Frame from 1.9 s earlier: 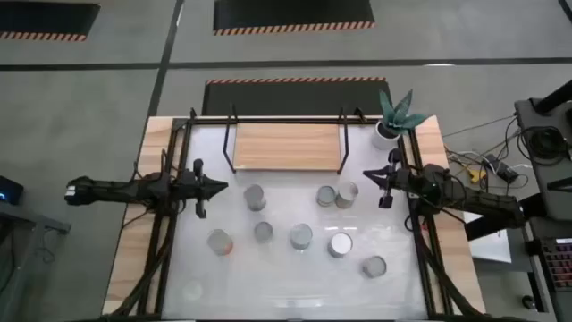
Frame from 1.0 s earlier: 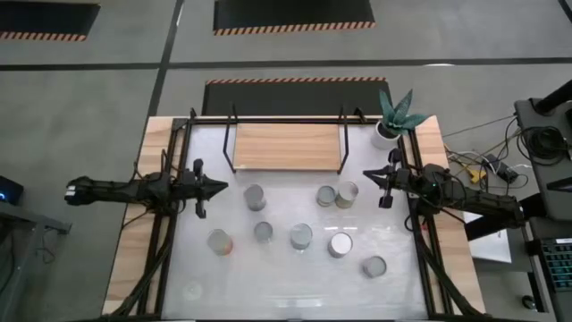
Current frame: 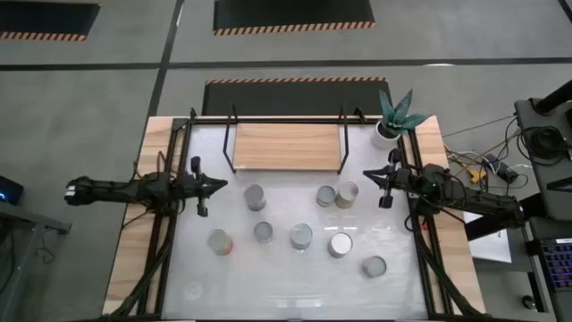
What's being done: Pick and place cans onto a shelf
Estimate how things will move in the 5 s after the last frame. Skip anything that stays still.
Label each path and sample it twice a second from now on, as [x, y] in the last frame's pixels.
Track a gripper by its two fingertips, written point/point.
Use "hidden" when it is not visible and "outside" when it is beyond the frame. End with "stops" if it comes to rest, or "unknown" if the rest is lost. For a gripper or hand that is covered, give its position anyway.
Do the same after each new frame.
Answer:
robot's left gripper: [228, 182]/[228, 182] [207, 162]/[207, 162] [219, 157]/[219, 157] [211, 215]/[211, 215] [210, 242]/[210, 243] [212, 227]/[215, 245] [215, 230]/[217, 250] [216, 234]/[218, 253] [214, 234]/[216, 252] [216, 230]/[216, 256] [219, 227]/[218, 253]
robot's right gripper: [360, 175]/[360, 175] [360, 174]/[360, 174] [361, 173]/[361, 173] [378, 159]/[378, 159] [380, 158]/[380, 158] [378, 159]/[378, 159] stops

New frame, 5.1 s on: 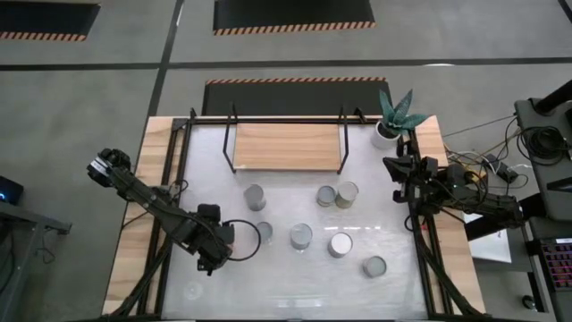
orange-labeled can: [221, 241] [221, 241] [245, 220] [255, 152] [252, 145] [258, 133] stops
robot's left gripper: [219, 227]/[218, 253] [219, 230]/[218, 252] [234, 217]/[232, 238] [244, 133]/[248, 151] [246, 134]/[248, 151] [252, 120]/[254, 137] [251, 120]/[253, 137] [252, 118]/[255, 135] [251, 115]/[254, 135] [262, 109]/[265, 127] [258, 116]/[258, 118]

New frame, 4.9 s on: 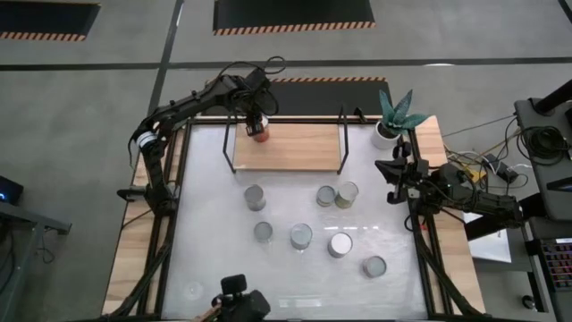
robot's left gripper: [257, 114]/[258, 119] [257, 115]/[257, 115] [262, 110]/[262, 110] [259, 116]/[259, 116] [256, 126]/[256, 126] [257, 129]/[257, 129] [259, 114]/[259, 114] [256, 121]/[256, 121] [254, 124]/[254, 124] [255, 130]/[255, 130] [251, 121]/[251, 121]
robot's right gripper: [368, 165]/[368, 164] [366, 165]/[366, 165] [358, 151]/[358, 151] [328, 132]/[328, 132] [301, 118]/[301, 118] [279, 122]/[279, 122] [269, 132]/[269, 132] [266, 137]/[266, 137] [268, 131]/[268, 131] [269, 125]/[269, 125] [267, 134]/[267, 134]

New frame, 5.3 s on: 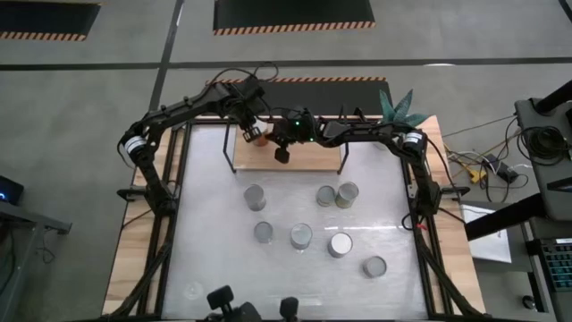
orange-labeled can: [259, 133] [257, 135] [256, 136] [256, 137] [255, 139] [253, 144] [250, 151] stops
robot's left gripper: [251, 123]/[251, 123] [251, 131]/[251, 131] [249, 133]/[249, 133] [250, 130]/[250, 130] [254, 130]/[254, 130] [253, 138]/[253, 138] [251, 147]/[251, 147] [248, 146]/[248, 146] [257, 168]/[257, 168] [258, 201]/[258, 204] [258, 195]/[259, 205]
robot's right gripper: [265, 136]/[265, 135] [265, 131]/[265, 131] [265, 131]/[265, 131] [273, 130]/[273, 130] [291, 136]/[291, 136] [311, 137]/[311, 137] [317, 137]/[317, 137] stops

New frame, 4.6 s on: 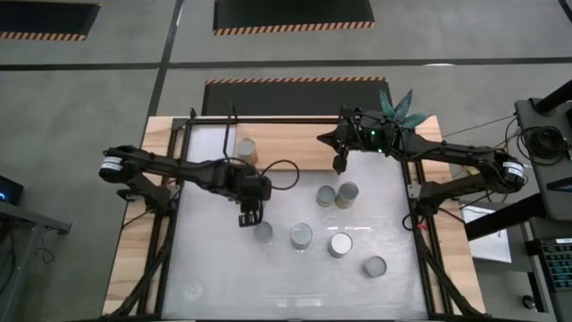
tall gray can: [255, 198] [255, 198] [255, 198] [266, 198] [266, 165] [266, 132] [268, 130] [271, 131] stops
robot's left gripper: [258, 198]/[258, 204] [258, 196]/[258, 205] [258, 202]/[258, 202] [266, 201]/[266, 201] [277, 179]/[277, 179] [263, 132]/[263, 132] [262, 131]/[262, 131] [264, 135]/[264, 135] stops

